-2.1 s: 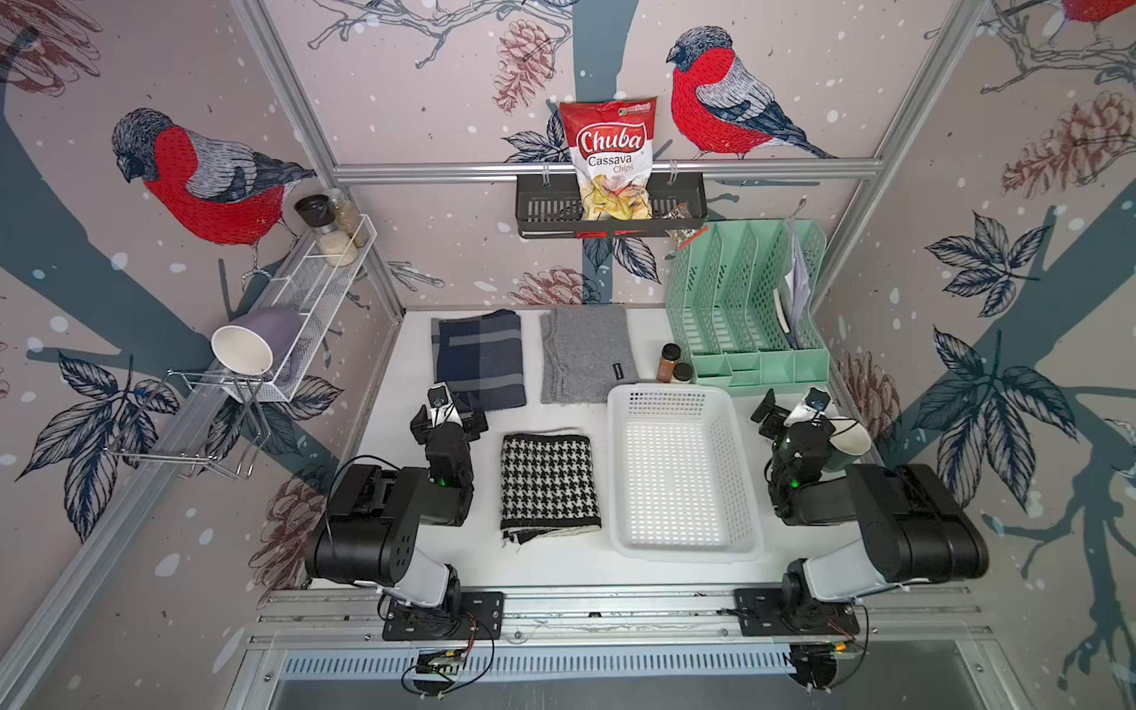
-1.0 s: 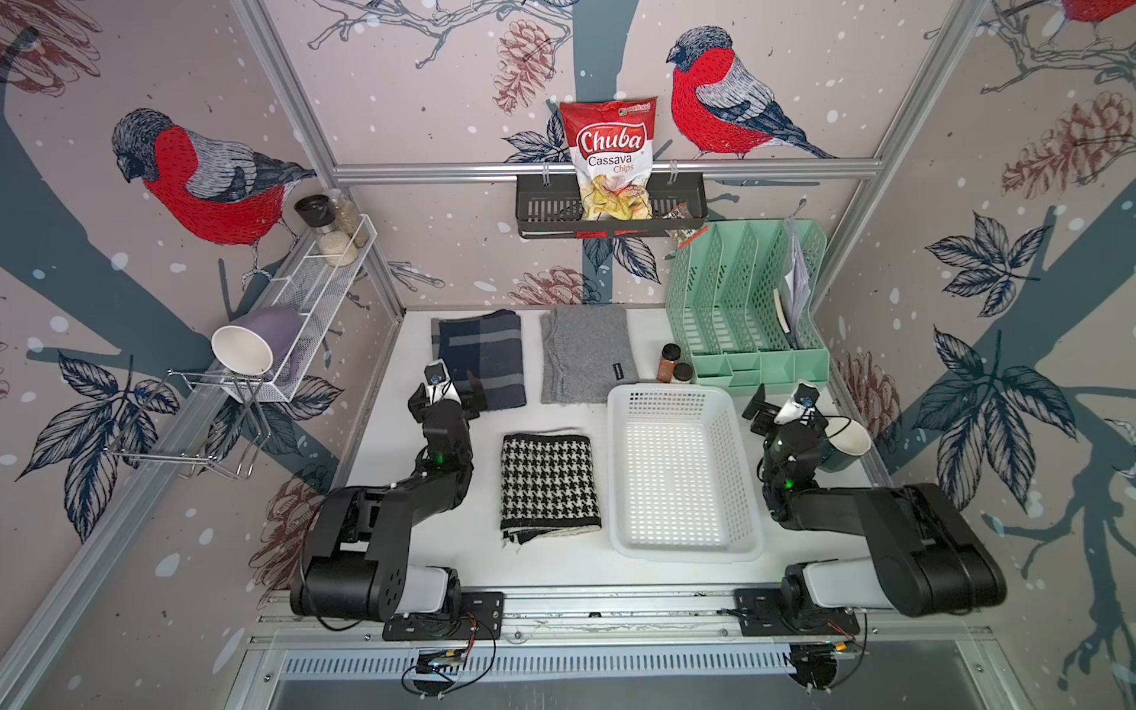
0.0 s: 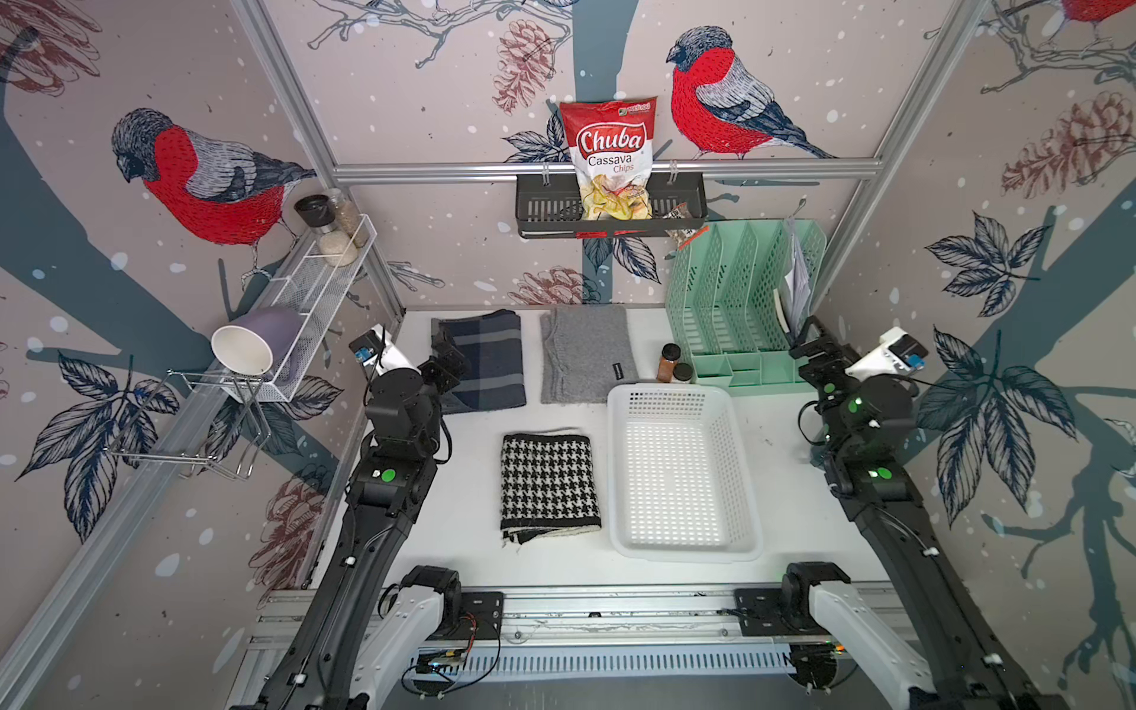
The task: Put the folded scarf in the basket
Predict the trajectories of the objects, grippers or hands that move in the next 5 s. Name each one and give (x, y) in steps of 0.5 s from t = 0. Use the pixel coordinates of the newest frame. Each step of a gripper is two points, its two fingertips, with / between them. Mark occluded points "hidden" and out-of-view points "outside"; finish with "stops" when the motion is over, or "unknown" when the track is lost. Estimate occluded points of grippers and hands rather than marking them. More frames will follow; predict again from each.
white perforated basket: (680, 470) (680, 470) (680, 470) (681, 470) (683, 470) (689, 474) (712, 469) (720, 480) (717, 485) stops
robot's left gripper: (404, 357)/(446, 331) (440, 415)/(472, 393) (453, 427)/(483, 408) (452, 430)/(482, 410) (453, 427)/(483, 408) (456, 427)/(484, 407) (459, 427)/(487, 408) (465, 432)/(492, 413) (470, 433)/(497, 414) (474, 440)/(502, 423) (492, 444)/(512, 436)
robot's right gripper: (807, 319)/(840, 346) (637, 360)/(680, 369) (583, 446)/(617, 446) (598, 453)/(618, 454) (619, 438)/(625, 440) (646, 406)/(650, 411) (696, 399)/(698, 405) (710, 425)/(711, 430) (711, 424)/(713, 433) (706, 401)/(713, 432) (675, 370)/(699, 395)

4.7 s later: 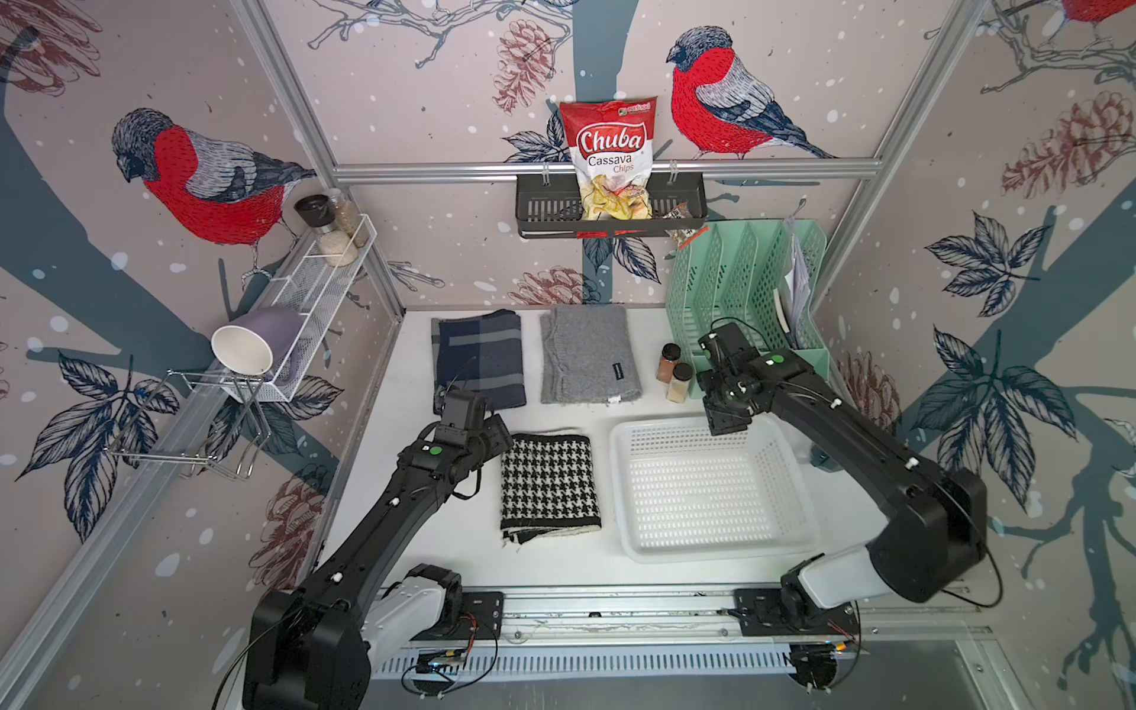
black and white houndstooth scarf: (548, 483) (548, 483) (547, 483) (536, 482) (520, 484) (514, 486) (512, 486) (509, 486) (502, 474) stops
robot's left gripper: (478, 444)/(506, 430) (501, 446)/(515, 441) (509, 449)/(511, 449) (485, 457)/(486, 456) (461, 480)/(461, 478) (450, 498)/(453, 466) (448, 457)/(471, 427) (461, 451)/(488, 427) (440, 453)/(469, 428) (435, 466)/(464, 441) (441, 480)/(468, 454)
robot's right gripper: (704, 389)/(714, 424) (652, 378)/(681, 394) (633, 386)/(662, 397) (608, 395)/(635, 402) (567, 415)/(597, 418) (537, 461)/(579, 471) (523, 491)/(564, 512) (526, 483)/(562, 508) (521, 428)/(553, 449) (520, 456)/(554, 466) (518, 458)/(545, 467)

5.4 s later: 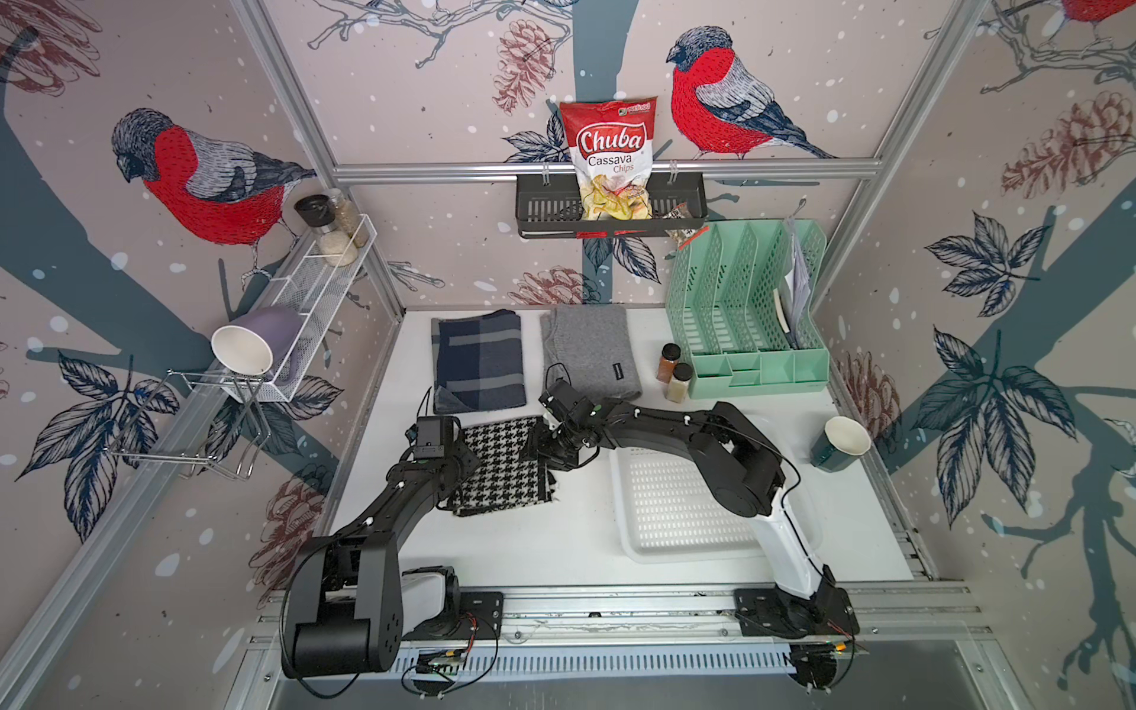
black and white houndstooth scarf: (501, 465) (504, 465) (507, 459) (527, 453) (580, 455) (642, 460) (675, 475) (698, 487) stops
robot's left gripper: (457, 474)/(472, 459) (471, 466)/(472, 465) (474, 461)/(476, 459) (476, 447)/(478, 445) (518, 438)/(519, 436) (606, 455)/(609, 453) (650, 468)/(652, 466) (659, 478)/(661, 477) (659, 481)/(662, 480) (643, 479)/(667, 469) (659, 482)/(664, 480)
robot's right gripper: (519, 460)/(540, 467) (529, 464)/(535, 466) (535, 461)/(538, 461) (538, 447)/(541, 448) (576, 444)/(579, 444) (665, 456)/(669, 458) (719, 477)/(723, 479) (727, 486)/(731, 488) (726, 488)/(736, 493) (727, 453)/(764, 474) (717, 475)/(731, 481)

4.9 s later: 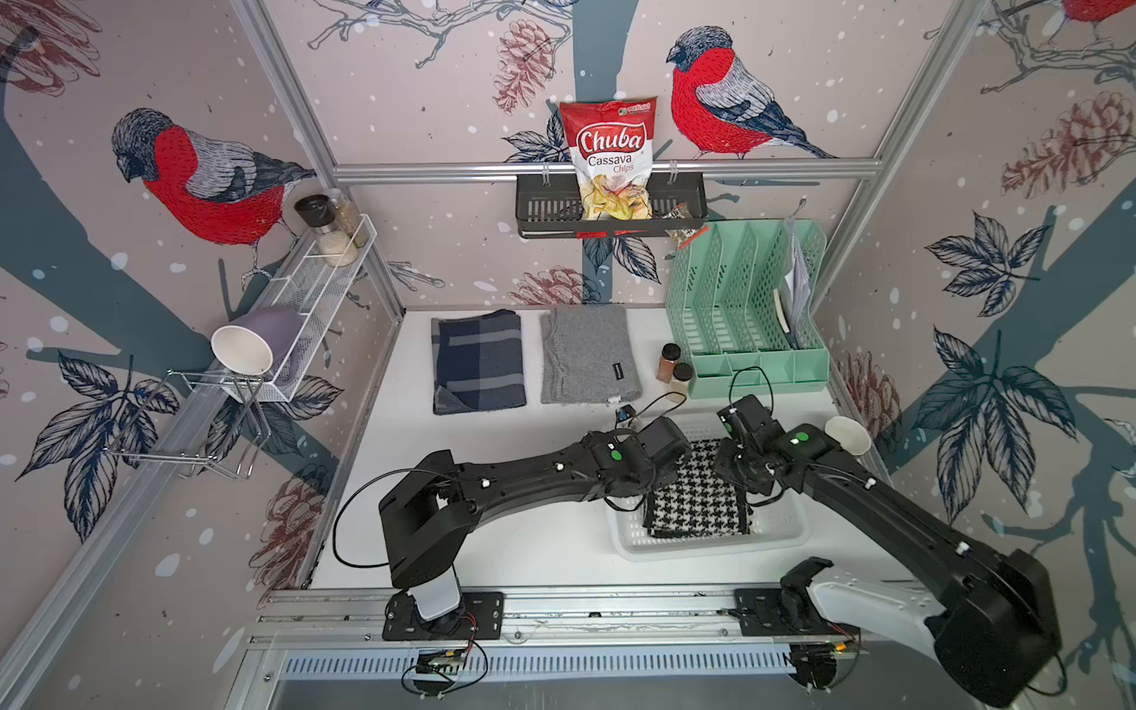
navy and grey plaid scarf: (479, 362) (479, 362) (479, 362) (479, 362) (479, 362) (479, 362) (479, 362) (475, 370) (468, 384) (467, 413) (474, 430)
robot's left gripper: (657, 472)/(664, 469) (660, 498)/(662, 498) (666, 441)/(687, 435) (489, 394)/(508, 375) (432, 379)/(445, 366) (439, 399)/(451, 387) (427, 415)/(443, 399) (439, 410)/(439, 409) (439, 433)/(440, 432) (458, 477)/(459, 476) (484, 500)/(484, 499)
robot's right gripper: (719, 468)/(733, 475) (721, 482)/(735, 489) (705, 442)/(730, 455) (681, 418)/(706, 428) (674, 419)/(699, 429) (671, 425)/(696, 434) (664, 428)/(688, 437) (660, 431)/(685, 440) (650, 429)/(674, 437) (587, 447)/(614, 447) (544, 471)/(573, 468)

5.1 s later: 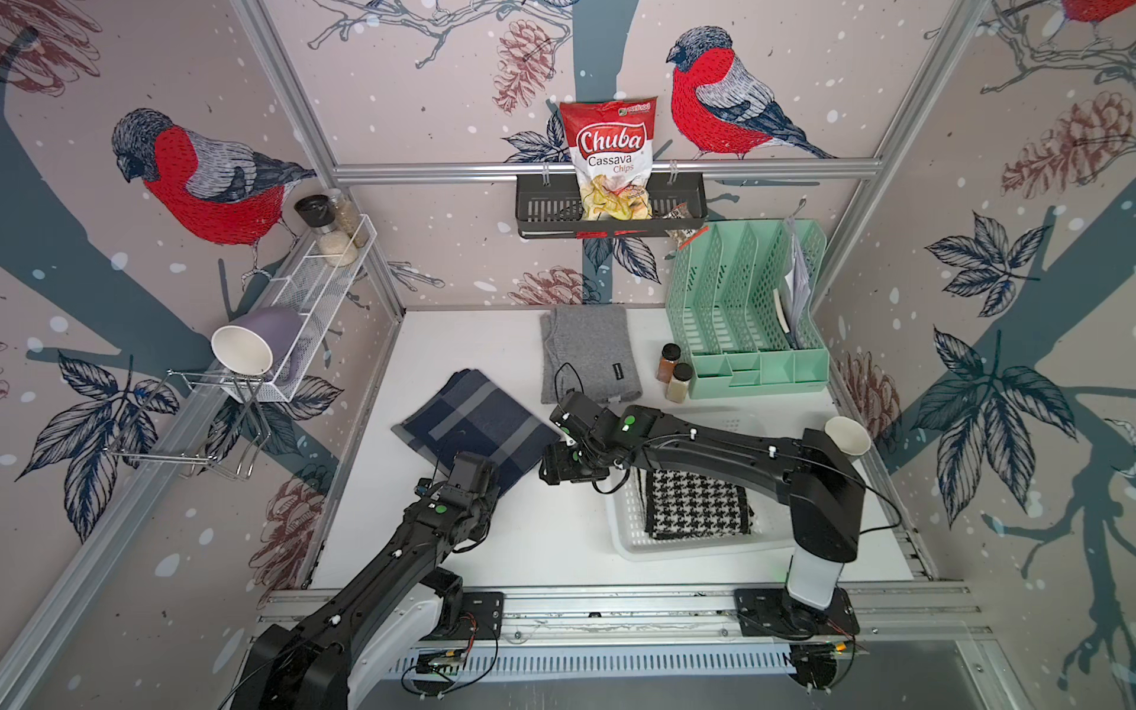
white perforated basket: (699, 481) (699, 481) (699, 481) (699, 481) (699, 481) (703, 481) (718, 481) (725, 479) stops
black and white houndstooth scarf: (694, 490) (694, 490) (694, 490) (694, 490) (694, 490) (696, 490) (708, 488) (714, 486) stops
navy and grey plaid scarf: (476, 433) (476, 436) (476, 437) (479, 437) (487, 436) (506, 446) (515, 449) (517, 449) (516, 449) (508, 449) (504, 449)
robot's left gripper: (488, 501)/(489, 500) (477, 495)/(488, 465) (445, 447)/(460, 420) (442, 447)/(458, 421) (434, 448)/(450, 424) (418, 456)/(436, 431) (429, 459)/(449, 436) (442, 455)/(461, 434) (446, 452)/(451, 445) (428, 469)/(428, 468) (436, 466)/(449, 448)
robot's right gripper: (540, 475)/(569, 472) (513, 488)/(539, 489) (489, 506)/(513, 507) (485, 509)/(500, 509) (513, 500)/(515, 500) (573, 490)/(575, 490) (560, 476)/(585, 471) (566, 445)/(597, 447) (554, 448)/(585, 453) (533, 452)/(564, 455) (539, 447)/(566, 450)

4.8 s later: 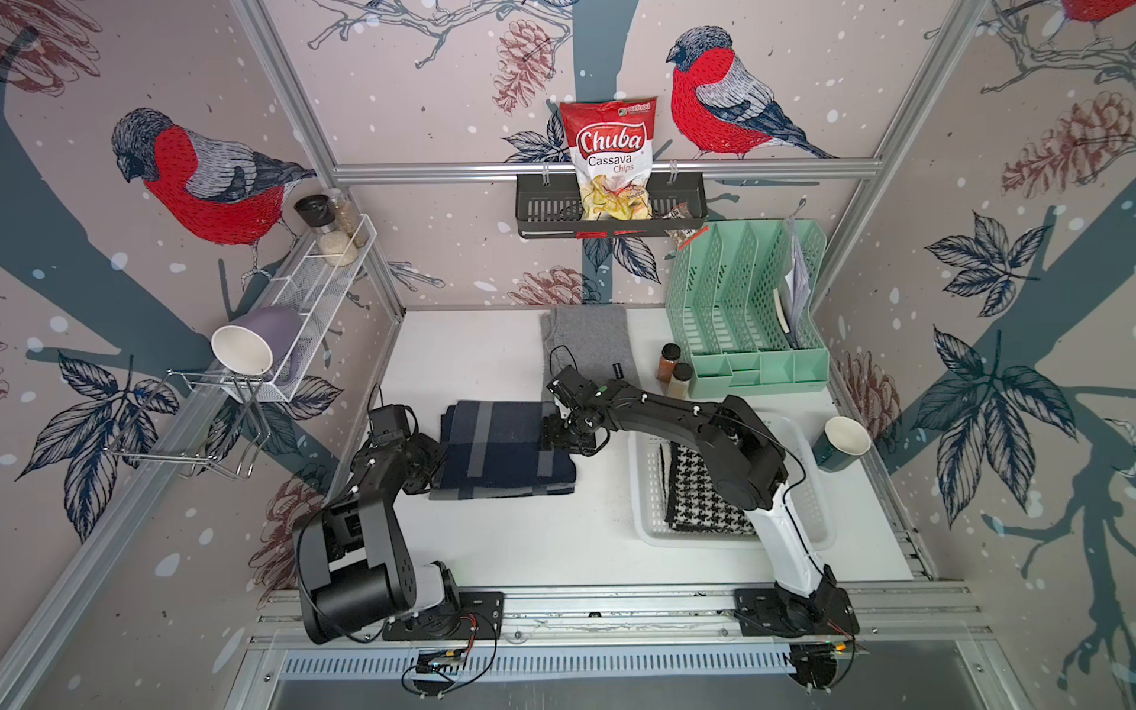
navy and grey plaid scarf: (504, 449) (504, 449) (505, 446) (506, 451) (508, 454) (513, 454) (518, 449) (546, 443) (613, 449) (679, 464) (716, 473)
robot's left gripper: (429, 472)/(442, 454) (439, 462)/(453, 443) (455, 449)/(461, 441) (461, 454)/(462, 452) (463, 456)/(464, 454) (465, 456)/(466, 454) (472, 449)/(473, 447) (501, 428)/(503, 426) (570, 435)/(572, 433) (637, 453)/(639, 451) (660, 463)/(662, 462)
robot's right gripper: (539, 448)/(566, 451) (539, 448)/(565, 451) (540, 448)/(561, 451) (550, 449)/(552, 450) (548, 447)/(551, 448) (552, 441)/(555, 442) (553, 436)/(556, 437) (577, 430)/(580, 430) (657, 441)/(661, 441) (733, 454)/(736, 456) (767, 461)/(771, 463)

